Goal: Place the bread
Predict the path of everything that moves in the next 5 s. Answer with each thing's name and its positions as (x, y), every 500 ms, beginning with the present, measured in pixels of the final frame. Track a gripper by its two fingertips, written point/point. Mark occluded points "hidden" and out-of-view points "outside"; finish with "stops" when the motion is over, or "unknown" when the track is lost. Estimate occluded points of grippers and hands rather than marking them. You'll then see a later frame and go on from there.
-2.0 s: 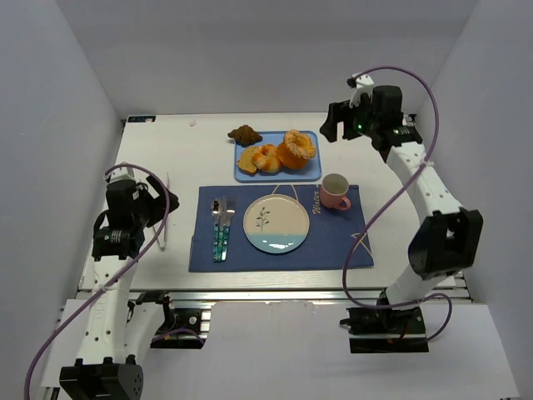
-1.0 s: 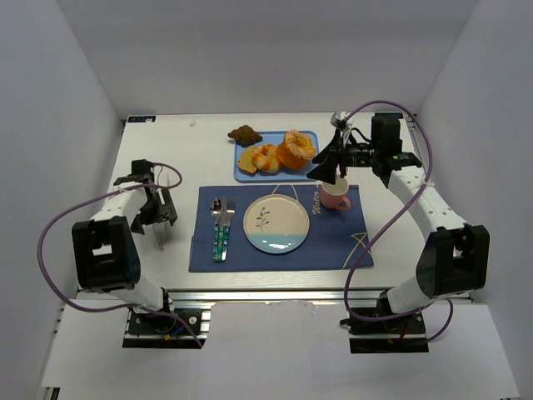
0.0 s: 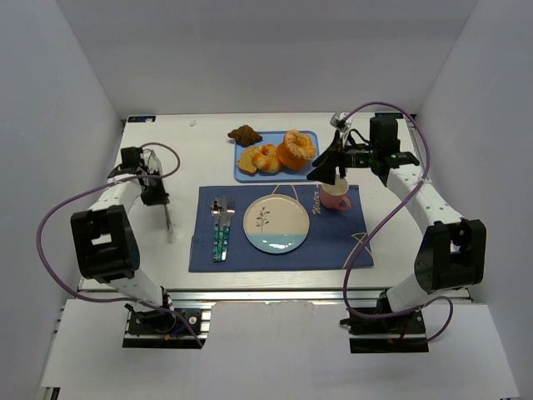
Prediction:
metal tongs: (162, 194) (194, 162) (219, 156) (235, 154) (238, 160) (237, 164) (227, 162) (229, 200) (228, 203) (230, 167) (243, 156)
round striped bread roll: (267, 158) (267, 158) (267, 158) (267, 158) (269, 159) (268, 159) (262, 156) (272, 200) (271, 217) (271, 224) (271, 224)
robot's left gripper: (168, 201)/(168, 201) (211, 164)/(218, 160) (231, 160)/(240, 155) (230, 163)/(241, 159) (234, 172)/(244, 168) (239, 170)/(243, 168) (225, 158)/(229, 156) (230, 210)/(233, 208) (224, 225)/(235, 222) (224, 174)/(235, 171) (240, 164)/(250, 157)

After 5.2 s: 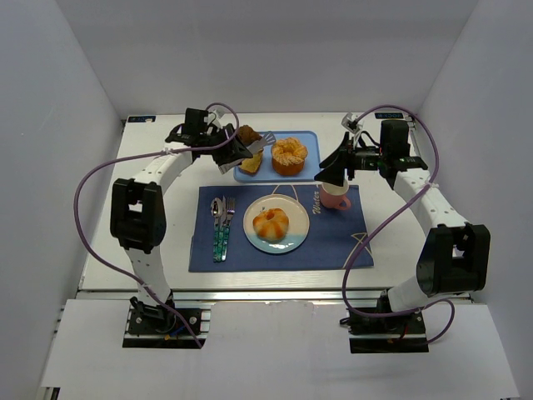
metal tongs: (247, 152) (251, 156) (255, 165) (254, 162) (249, 157) (236, 178) (231, 200) (231, 204) (216, 202) (189, 199) (156, 200)
large tall orange bread: (289, 156) (289, 156) (290, 156) (290, 153) (292, 151) (285, 173) (280, 199) (276, 201) stops
robot's left gripper: (242, 162)/(252, 156) (247, 166)/(256, 160) (254, 175)/(260, 171) (255, 167)/(259, 165) (251, 159)/(254, 157) (237, 185)/(240, 182) (232, 208)/(235, 205) (228, 215)/(237, 208) (218, 212)/(227, 204) (190, 204)/(192, 202) (157, 209)/(163, 208)

